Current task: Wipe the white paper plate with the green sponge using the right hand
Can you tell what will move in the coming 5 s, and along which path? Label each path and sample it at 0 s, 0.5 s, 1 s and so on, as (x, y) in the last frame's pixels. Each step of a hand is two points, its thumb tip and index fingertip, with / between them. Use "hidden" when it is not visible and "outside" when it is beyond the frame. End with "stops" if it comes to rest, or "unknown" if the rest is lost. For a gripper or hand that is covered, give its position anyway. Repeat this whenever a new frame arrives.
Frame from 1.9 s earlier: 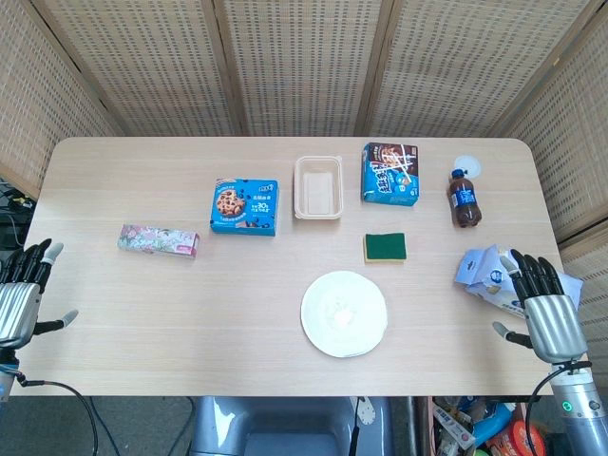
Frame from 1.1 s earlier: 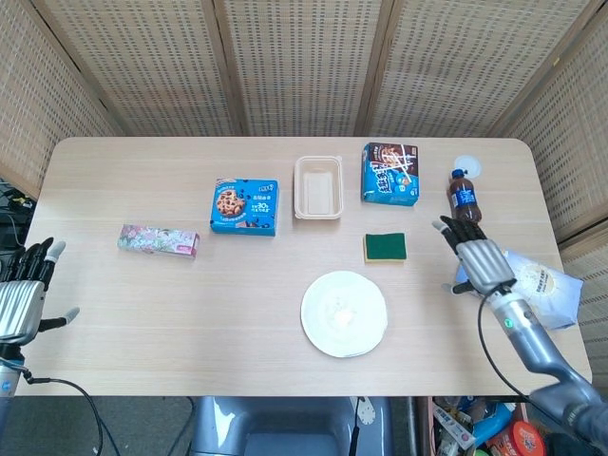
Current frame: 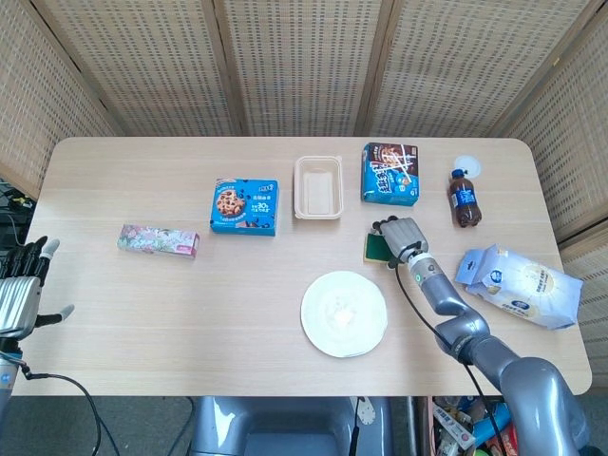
green and yellow sponge: (384, 249) (370, 252) (352, 282) (339, 317) (337, 310) (344, 301) (351, 303) (354, 300) (364, 301) (366, 301) (361, 295)
right robot hand: (389, 266)/(372, 231) (376, 269)/(356, 238) (358, 296)/(334, 270) (343, 329)/(314, 309) (337, 325)/(307, 313) (339, 318)/(310, 310) (345, 316)/(320, 304) (348, 314)/(322, 300) (357, 315)/(333, 300) (359, 315)/(335, 300) (355, 310)/(330, 293)

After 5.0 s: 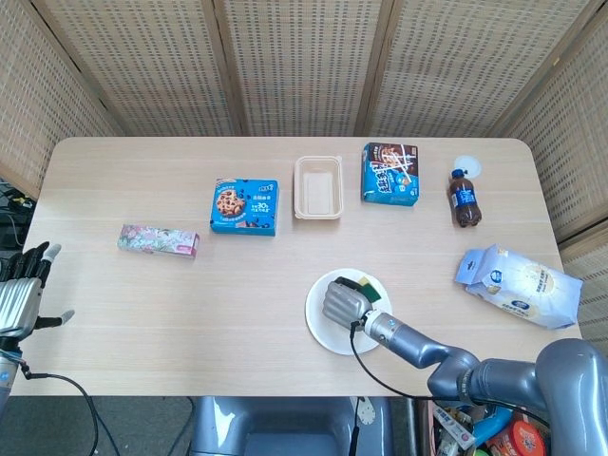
green and yellow sponge: (361, 295) (358, 300) (345, 296) (317, 307) (313, 306) (318, 310) (322, 315) (322, 307) (329, 304) (333, 311) (332, 308)
right robot hand: (355, 310)/(330, 293) (352, 313)/(328, 296) (335, 326)/(316, 297) (319, 317)/(298, 290) (316, 321)/(301, 290) (321, 324)/(305, 295) (329, 329)/(310, 300) (329, 321)/(311, 293) (335, 317)/(318, 289) (342, 323)/(323, 296) (341, 320)/(322, 293)

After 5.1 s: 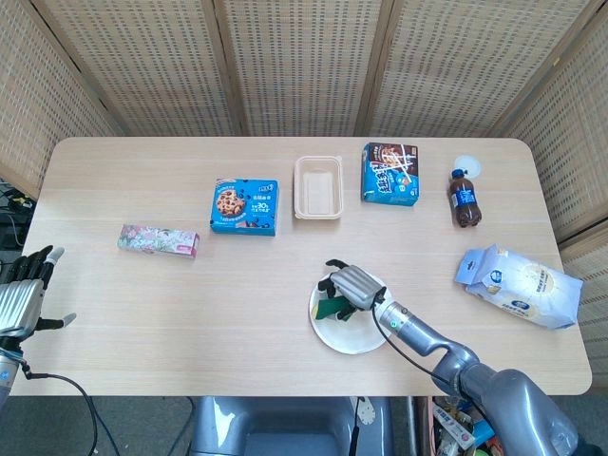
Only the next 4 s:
green and yellow sponge: (332, 307) (345, 299) (346, 308) (347, 310) (341, 282) (378, 265) (395, 253) stops
right robot hand: (340, 318)/(322, 292) (355, 312)/(338, 284) (355, 322)/(339, 294) (356, 324)/(340, 294) (348, 295)/(334, 268) (380, 278)/(367, 253) (397, 271)/(377, 225) (426, 281)/(410, 217) (490, 312)/(493, 244)

